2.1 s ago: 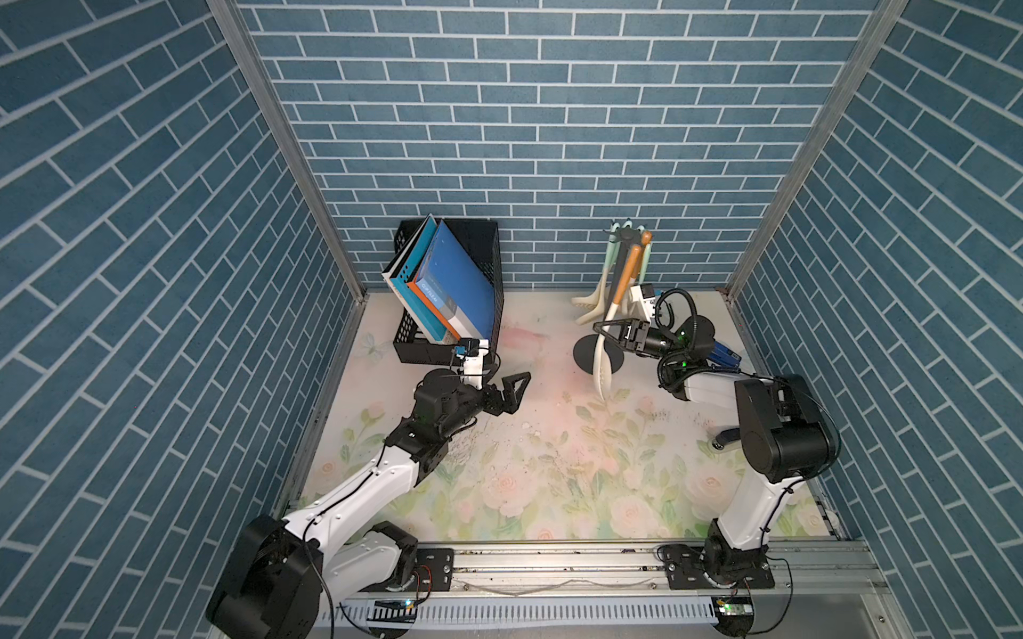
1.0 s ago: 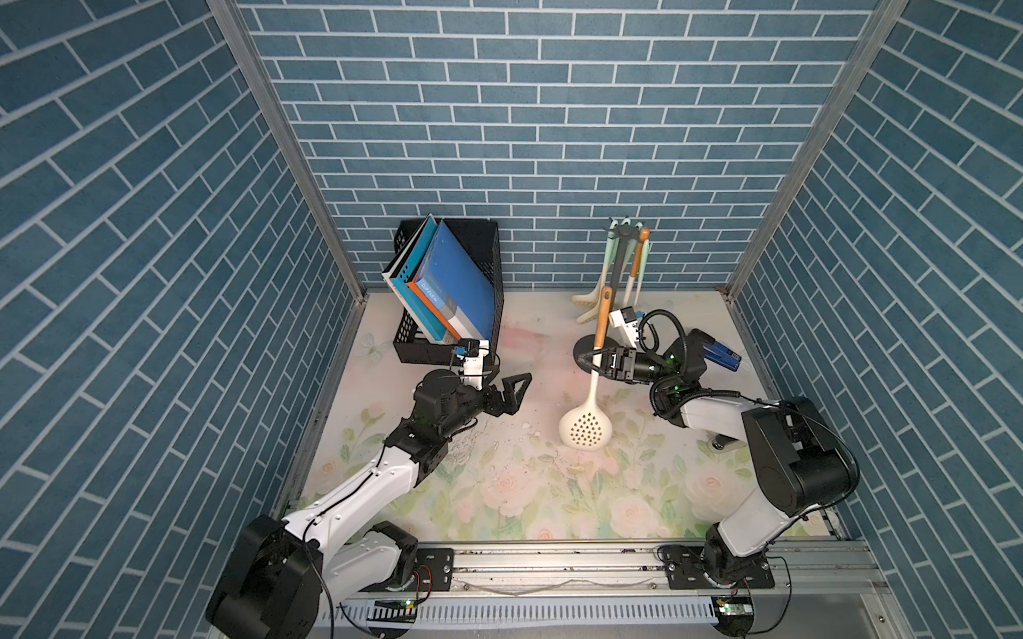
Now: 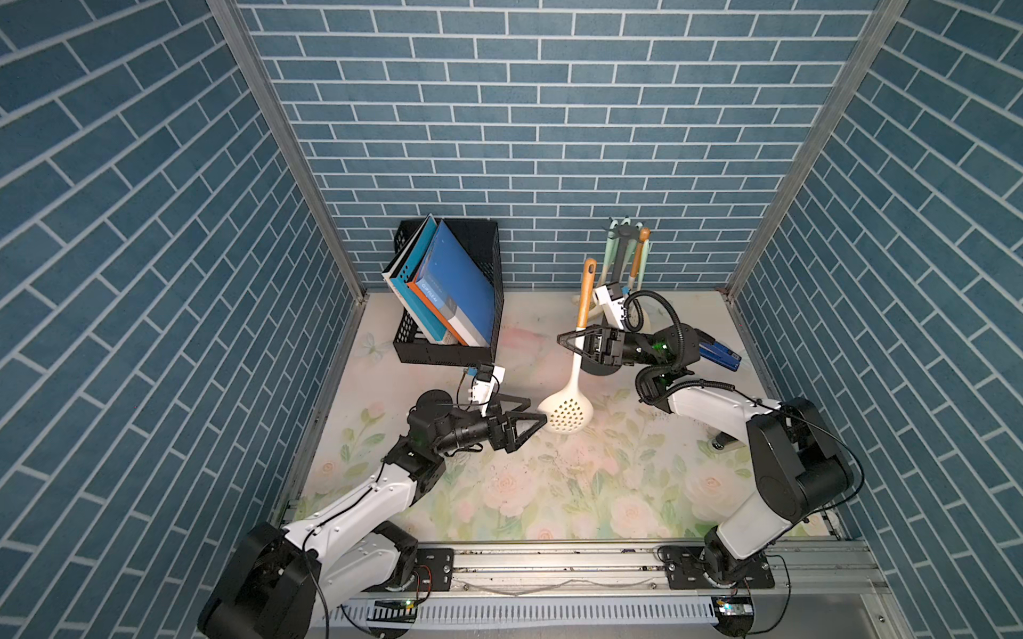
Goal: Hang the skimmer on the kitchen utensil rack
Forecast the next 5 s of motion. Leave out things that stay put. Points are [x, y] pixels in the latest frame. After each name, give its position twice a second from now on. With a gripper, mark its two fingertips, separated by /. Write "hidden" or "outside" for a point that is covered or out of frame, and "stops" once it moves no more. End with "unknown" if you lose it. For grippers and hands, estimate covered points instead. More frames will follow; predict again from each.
cream skimmer with wooden handle: [575, 361] [575, 360] [541, 343] [519, 334] [519, 332] [523, 329] [525, 329] [527, 330] [537, 338] [572, 342] [594, 331]
left gripper: [547, 415]/[542, 423] [552, 417]/[549, 422] [538, 405]/[536, 410] [524, 394]/[527, 398] [523, 391]/[529, 395] [528, 389]/[534, 392] [529, 389]/[535, 393] [526, 389]/[545, 393] [513, 388]/[534, 383] [495, 388]/[512, 376] [499, 387]/[518, 374]
right gripper: [558, 335]/[558, 340] [557, 334]/[557, 339] [552, 332]/[552, 336] [542, 339]/[543, 345] [535, 353]/[535, 359] [529, 342]/[529, 349] [524, 338]/[524, 345] [523, 336]/[523, 343] [533, 342]/[533, 348] [570, 338]/[570, 344] [593, 325]/[592, 331]

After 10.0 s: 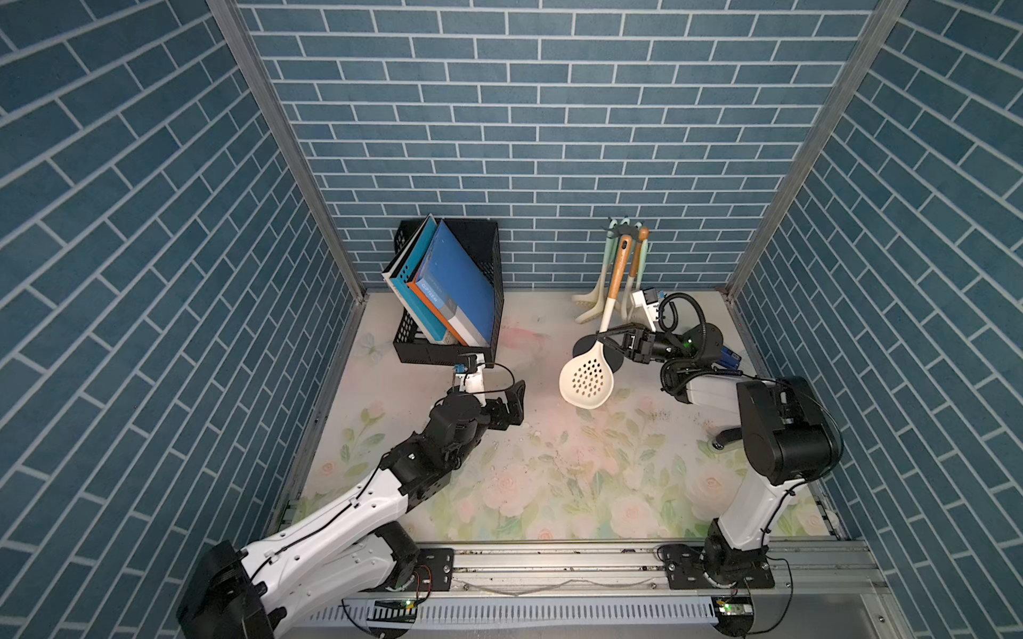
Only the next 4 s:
cream skimmer with wooden handle: [601, 335] [599, 332] [603, 327] [606, 327] [609, 318] stops
left gripper: [505, 391]/[524, 380] [505, 395]/[526, 383] [507, 395]/[526, 385] [507, 394]/[526, 383] [501, 392]/[521, 383] [447, 382]/[466, 374] [411, 358]/[431, 353] [397, 368]/[422, 366] [401, 372]/[427, 369]
right gripper: [598, 329]/[596, 335] [596, 327]/[595, 334] [598, 321]/[596, 327] [602, 330]/[602, 336] [614, 365]/[615, 372] [645, 374]/[655, 407] [676, 374]/[671, 405] [695, 371]/[685, 399] [693, 380]/[684, 405]

